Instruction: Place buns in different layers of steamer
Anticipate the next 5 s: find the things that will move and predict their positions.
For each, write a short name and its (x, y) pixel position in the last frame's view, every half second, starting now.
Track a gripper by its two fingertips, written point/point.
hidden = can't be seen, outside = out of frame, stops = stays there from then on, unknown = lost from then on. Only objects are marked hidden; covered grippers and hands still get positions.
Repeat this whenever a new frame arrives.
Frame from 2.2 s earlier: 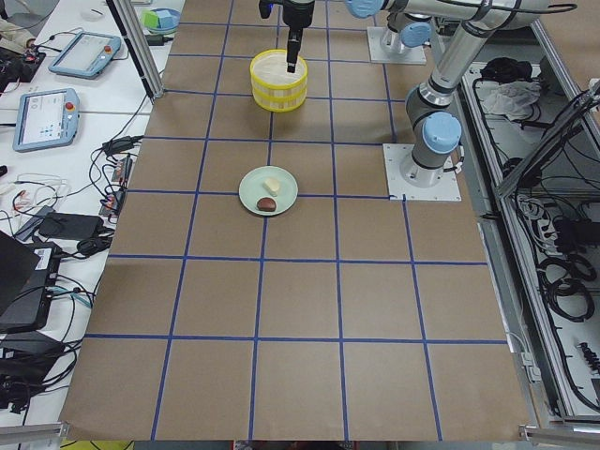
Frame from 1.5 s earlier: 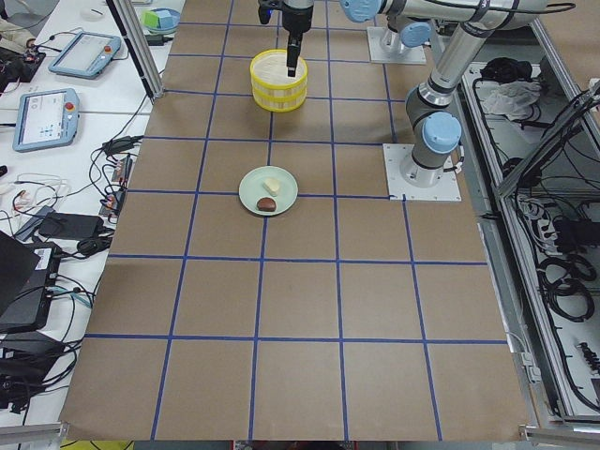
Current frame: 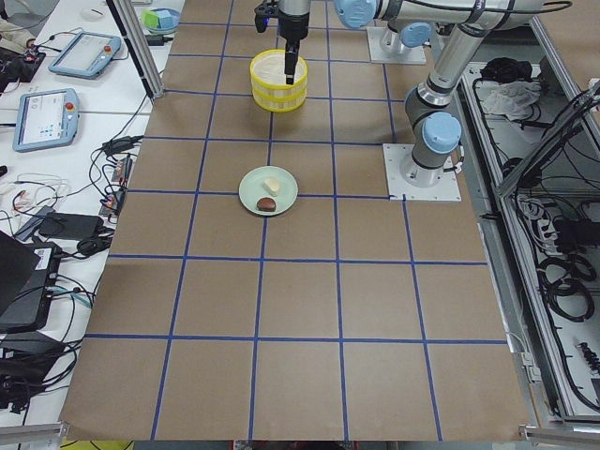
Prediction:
white bun: (272, 185) (272, 185) (272, 185) (272, 185) (272, 185) (272, 185) (272, 185) (272, 185) (272, 185) (264, 177) (265, 148)
yellow steamer layer: (278, 74) (278, 74) (278, 74) (278, 74) (278, 74) (278, 74) (278, 74) (280, 74) (282, 74) (281, 56) hidden
robot's left gripper: (290, 85)/(293, 68) (292, 90)/(295, 72) (287, 112)/(290, 92) (277, 140)/(284, 120) (270, 161)/(279, 141) (266, 179)/(277, 159) (264, 188)/(278, 169) (265, 194)/(280, 176) (268, 195)/(280, 180) (267, 186)/(270, 183) (255, 157)/(256, 154)
robot's right gripper: outside outside outside outside (276, 10)/outside (279, 40)/(280, 26) (283, 54)/(284, 41) (284, 62)/(284, 50) (284, 59)/(284, 57) (282, 47)/(282, 46) (289, 5)/(289, 4)

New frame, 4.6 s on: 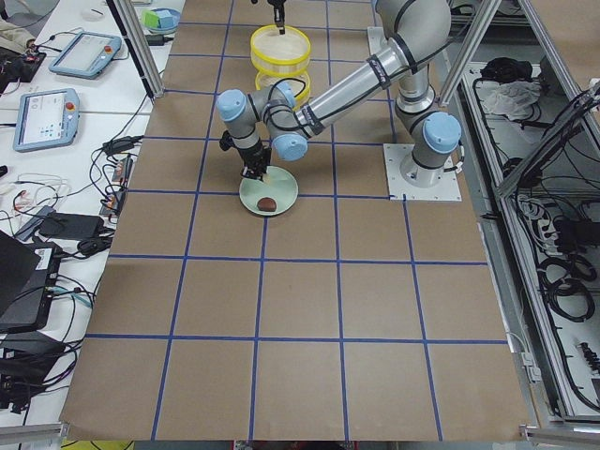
white bun: (262, 175) (265, 140) (268, 105) (273, 84) (279, 80) (280, 80) (280, 81) (280, 82) hidden hidden hidden
yellow steamer layer: (280, 52) hidden hidden hidden hidden hidden hidden hidden hidden (277, 62) (279, 66)
robot's left gripper: (264, 183)/(267, 179) (254, 145)/(255, 144) (261, 102)/(262, 100) (273, 83)/(274, 81) (278, 79)/(279, 77) (272, 80)/(280, 67) (265, 84)/(275, 68) (258, 94)/(267, 77) (249, 124)/(257, 108) (255, 161)/(260, 142) (260, 184)/(263, 163)
robot's right gripper: (282, 39)/(282, 38) outside outside outside outside outside outside outside (280, 9)/(280, 7) (276, 46)/(276, 45) (280, 54)/(280, 52)

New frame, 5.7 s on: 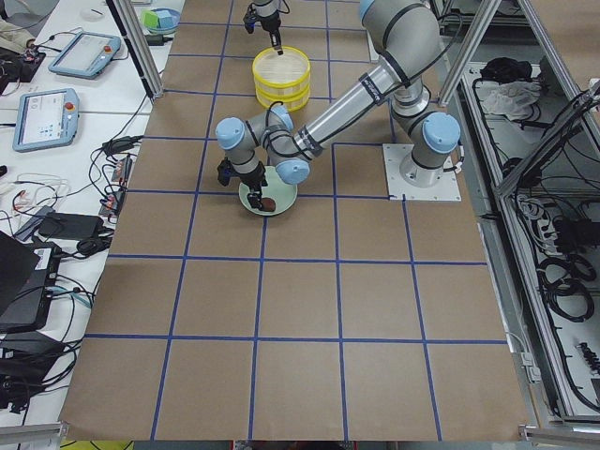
brown bun: (266, 203) (267, 203) (267, 201) (266, 197) (263, 183) (260, 164) (258, 146) (257, 128) (259, 104) (266, 71) (274, 47)
robot's left gripper: (263, 208)/(265, 187) (266, 209)/(268, 189) (268, 209)/(270, 195) (268, 203)/(269, 198) (261, 188)/(261, 184) (253, 168)/(254, 166) (257, 152)/(258, 149) (256, 134)/(257, 131) (258, 95)/(258, 93) (267, 62)/(267, 60) (273, 50)/(273, 47)
robot's right gripper: (281, 55)/(281, 54) (282, 56)/(282, 54) (283, 56)/(283, 55) (283, 57)/(283, 55) (283, 57)/(283, 56) (283, 57)/(283, 56) (283, 58)/(283, 55) (279, 37)/(279, 25) outside outside outside

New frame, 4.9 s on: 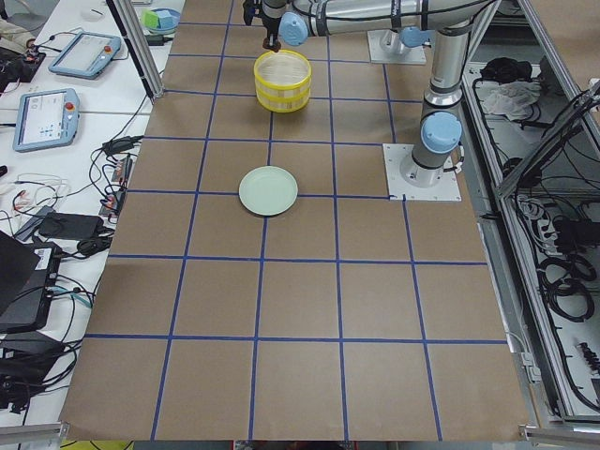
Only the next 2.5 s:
brown bun: (272, 45) (282, 55) (292, 65) (297, 70) stops
robot's left gripper: (272, 50)/(272, 47) (273, 55)/(275, 41) (272, 56)/(275, 36) (263, 72)/(267, 53) (267, 91)/(270, 72) (272, 94)/(273, 75)

